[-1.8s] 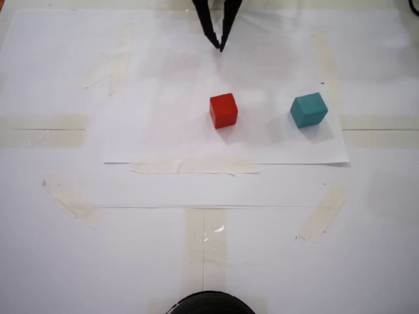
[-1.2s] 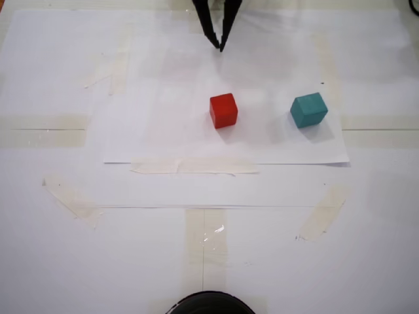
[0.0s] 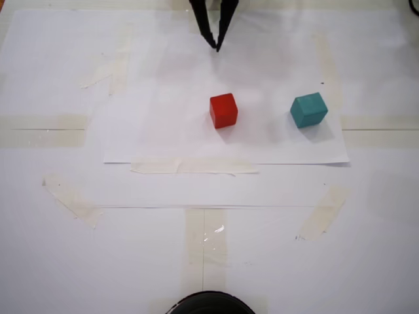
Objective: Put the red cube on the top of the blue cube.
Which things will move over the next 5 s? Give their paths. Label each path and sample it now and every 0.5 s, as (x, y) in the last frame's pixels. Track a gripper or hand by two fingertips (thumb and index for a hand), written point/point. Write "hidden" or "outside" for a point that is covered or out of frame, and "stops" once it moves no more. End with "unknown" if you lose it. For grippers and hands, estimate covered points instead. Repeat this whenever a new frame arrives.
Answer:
black robot gripper: (214, 48)/(217, 51) (209, 47)/(213, 51) (195, 24)/(198, 28) outside (207, 19)/(211, 23) (221, 52)/(227, 54) (224, 83)/(235, 83) (204, 100)/(244, 91) (199, 111)/(247, 101) (199, 119)/(241, 109) (208, 122)/(240, 113)

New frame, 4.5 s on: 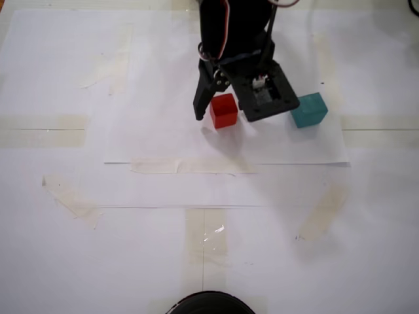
red cube: (224, 111) (224, 111) (226, 108) (225, 84) (246, 59) (301, 58) (317, 62) (321, 70) (318, 81) (314, 91) (314, 97)
black robot gripper: (199, 119)/(241, 109) (208, 122)/(240, 113) (211, 118)/(237, 111) (209, 94)/(236, 87) (230, 70)/(259, 62) (281, 73)/(314, 57) (296, 75)/(330, 60) (301, 83)/(334, 68) (298, 93)/(331, 78) (295, 103)/(328, 88) (295, 108)/(328, 93)

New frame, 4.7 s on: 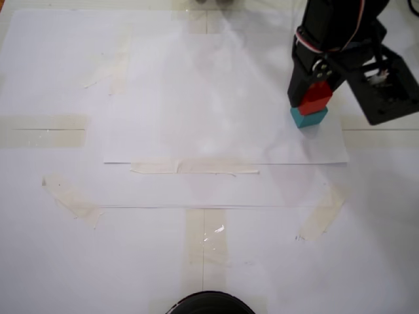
black robot gripper: (294, 107)/(327, 92) (296, 109)/(328, 94) (296, 108)/(331, 94) (292, 95)/(341, 82) (288, 82)/(350, 71) (284, 72)/(357, 61) outside outside (224, 5)/(228, 9) (223, 24)/(228, 28) (223, 41)/(227, 45)

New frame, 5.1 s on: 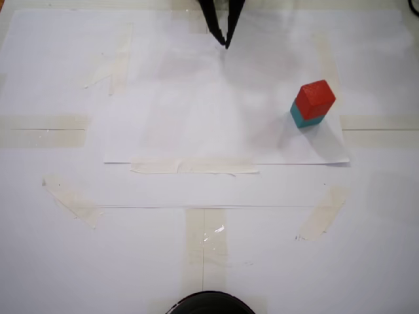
red cube: (316, 100) (316, 100) (316, 100) (316, 100) (310, 108) (306, 114) stops
teal blue cube: (309, 110) (309, 110) (309, 110) (309, 110) (291, 98) (234, 82) (207, 88) stops
black robot gripper: (223, 44)/(227, 48) (224, 48)/(227, 51) (224, 50)/(227, 53) (224, 50)/(227, 53) (224, 50)/(227, 53) (224, 50)/(227, 53) (225, 49)/(229, 53) (229, 48)/(232, 52) (240, 28)/(244, 32) (251, 7)/(255, 11) (275, 9)/(279, 13)
human hand: outside outside outside (355, 60)/(333, 80) (312, 85)/(291, 114) (247, 77)/(219, 91) outside outside outside outside outside

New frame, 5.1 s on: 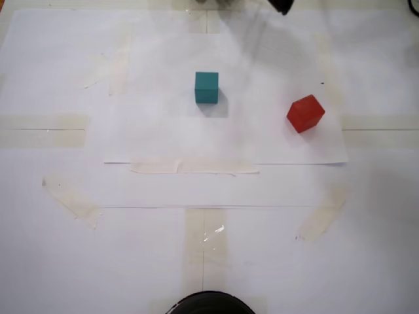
red cube: (306, 114) (306, 114) (306, 114) (306, 114) (306, 114) (306, 114) (306, 114) (308, 113) (310, 112) (303, 102) (292, 85)
black robot gripper: (280, 11)/(285, 14) (313, 41)/(318, 43) (308, 69)/(325, 61) (296, 98)/(321, 86) (284, 113)/(321, 96) (281, 122)/(322, 102) (285, 127)/(323, 108) (293, 128)/(324, 112) (295, 128)/(324, 112) (288, 118)/(317, 101) (276, 100)/(305, 85)

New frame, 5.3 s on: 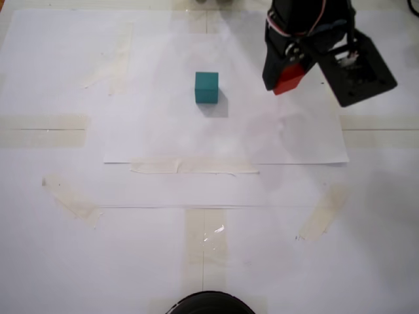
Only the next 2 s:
black robot gripper: (269, 90)/(297, 75) (234, 81)/(262, 72) (199, 72)/(226, 69) (194, 76)/(221, 74) (194, 79)/(221, 77)

